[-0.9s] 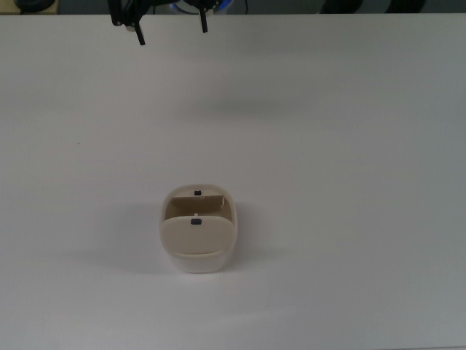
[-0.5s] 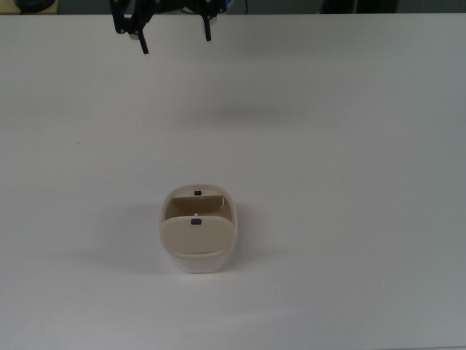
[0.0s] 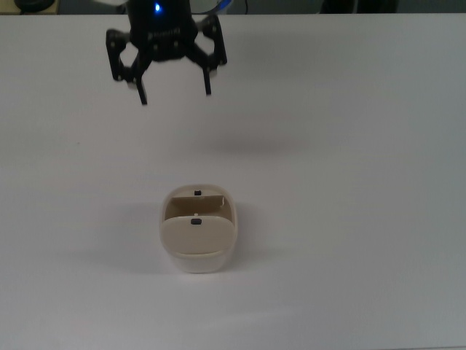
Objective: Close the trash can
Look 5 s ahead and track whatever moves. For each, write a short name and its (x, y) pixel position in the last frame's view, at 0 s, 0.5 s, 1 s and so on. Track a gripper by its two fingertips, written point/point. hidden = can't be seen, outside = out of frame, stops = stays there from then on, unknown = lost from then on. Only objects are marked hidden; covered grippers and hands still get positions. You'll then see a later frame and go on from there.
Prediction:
beige trash can lid: (198, 235) (198, 235) (198, 235) (198, 235) (197, 228) (198, 223) stops
gripper: (147, 103)/(205, 95) (171, 175)/(218, 172) (193, 210)/(205, 209) (197, 233)/(198, 233) (194, 225)/(195, 225) (193, 212)/(194, 212) (195, 201)/(195, 200) (199, 200)/(200, 200) (200, 201)/(200, 201) (202, 200)/(202, 200) (179, 151)/(209, 149)

